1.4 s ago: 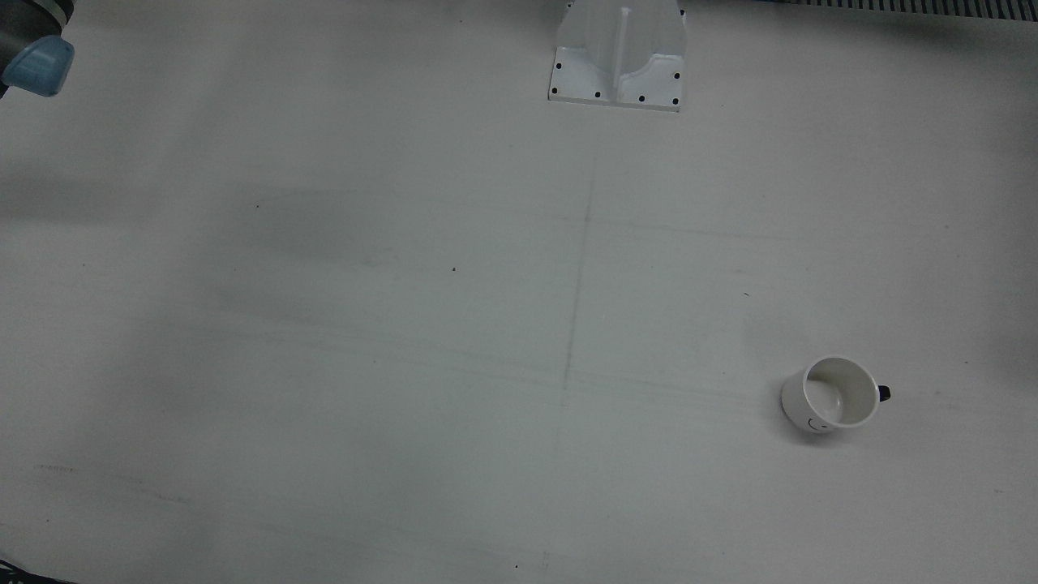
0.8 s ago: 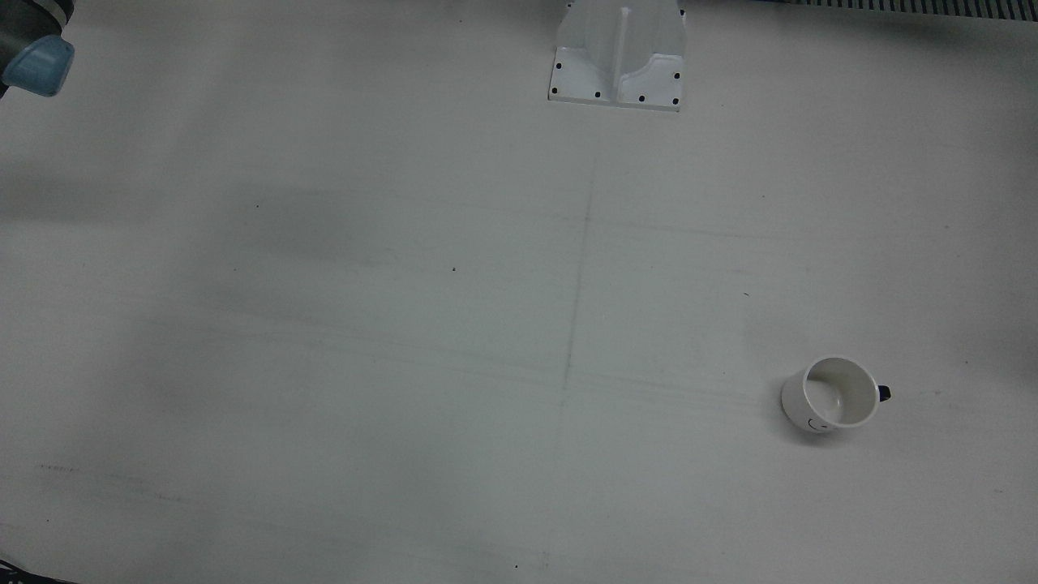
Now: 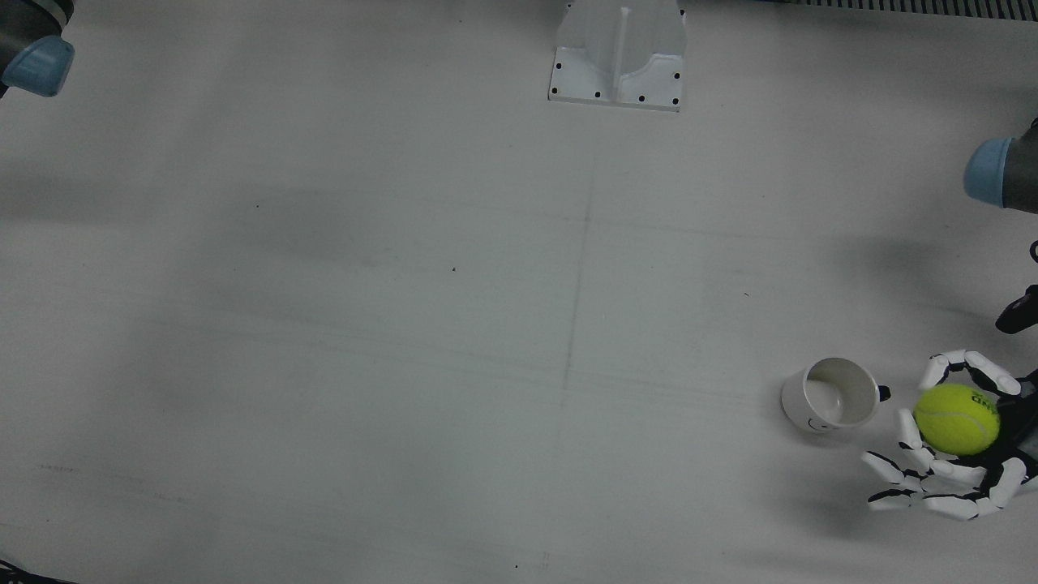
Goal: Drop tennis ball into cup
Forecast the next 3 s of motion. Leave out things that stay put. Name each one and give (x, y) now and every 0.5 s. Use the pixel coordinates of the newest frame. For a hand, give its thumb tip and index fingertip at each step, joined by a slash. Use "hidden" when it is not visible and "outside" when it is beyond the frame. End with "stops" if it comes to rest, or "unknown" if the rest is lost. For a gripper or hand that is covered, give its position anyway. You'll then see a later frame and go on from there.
yellow tennis ball: (957, 420) (917, 403) (877, 385) (847, 392) (829, 398) stops
five-fingered robot hand: (924, 386)/(903, 412) (883, 371)/(867, 395) (841, 356)/(831, 379) (848, 345)/(828, 434) (855, 337)/(827, 474) outside outside

